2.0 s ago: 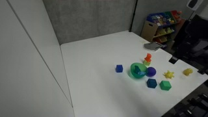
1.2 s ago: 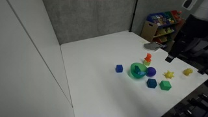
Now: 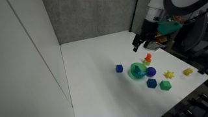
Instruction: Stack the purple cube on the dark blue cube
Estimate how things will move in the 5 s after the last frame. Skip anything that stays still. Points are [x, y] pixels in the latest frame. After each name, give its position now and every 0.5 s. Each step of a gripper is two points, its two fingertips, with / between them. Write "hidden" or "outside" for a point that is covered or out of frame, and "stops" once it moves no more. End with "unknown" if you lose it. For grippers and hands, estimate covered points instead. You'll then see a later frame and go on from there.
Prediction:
purple-blue cube: [119, 68] [119, 68] [119, 68] [119, 68] [119, 68] [119, 68] [119, 68] [118, 67] [118, 62] [124, 59] [137, 63]
gripper: [145, 48]/[136, 51] [136, 54]/[127, 57] [132, 61]/[123, 64] [129, 63]/[120, 65] [128, 63]/[119, 65] [125, 65]/[117, 67] [124, 66]/[116, 68] [121, 67]/[117, 68] [120, 60]/[115, 61] [127, 57]/[122, 58] [140, 60]/[135, 62]

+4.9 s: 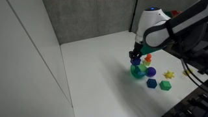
purple-blue cube: [136, 61] [143, 72] [149, 73] [155, 74] [156, 75] [155, 78] stops
gripper: [138, 59]/[133, 61] [146, 69]/[142, 72] [153, 74]/[150, 77] [157, 72]/[153, 75] [158, 73]/[154, 76] [157, 75]/[153, 78] [158, 76]/[152, 79] [158, 70]/[150, 74] [155, 61]/[146, 64] [155, 45]/[146, 48] [164, 33]/[153, 35]

